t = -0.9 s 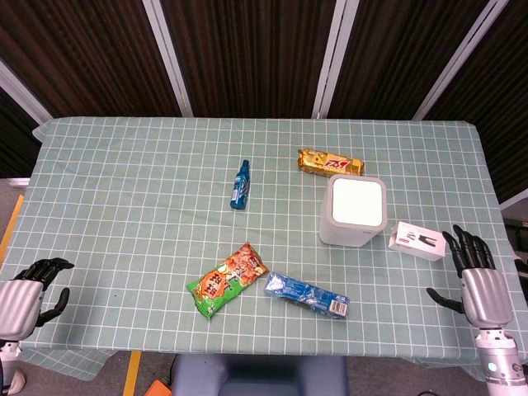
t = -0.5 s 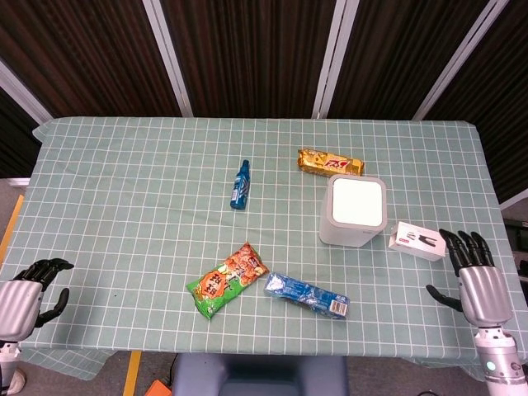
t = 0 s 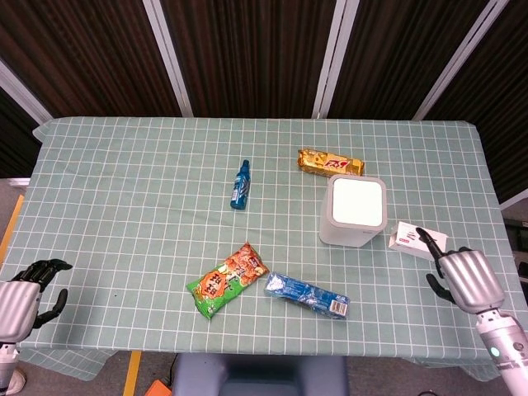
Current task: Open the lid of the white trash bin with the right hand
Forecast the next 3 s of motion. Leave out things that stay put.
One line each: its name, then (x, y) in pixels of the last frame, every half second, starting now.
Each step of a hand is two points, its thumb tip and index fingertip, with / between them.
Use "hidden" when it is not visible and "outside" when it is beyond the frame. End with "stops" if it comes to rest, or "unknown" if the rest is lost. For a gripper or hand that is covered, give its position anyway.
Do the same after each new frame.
right hand: (428, 275)/(417, 229) (394, 263)/(378, 220) (378, 262)/(361, 220) (371, 256)/(355, 213) (371, 253)/(356, 209) (395, 246)/(393, 197) (418, 273)/(430, 217)

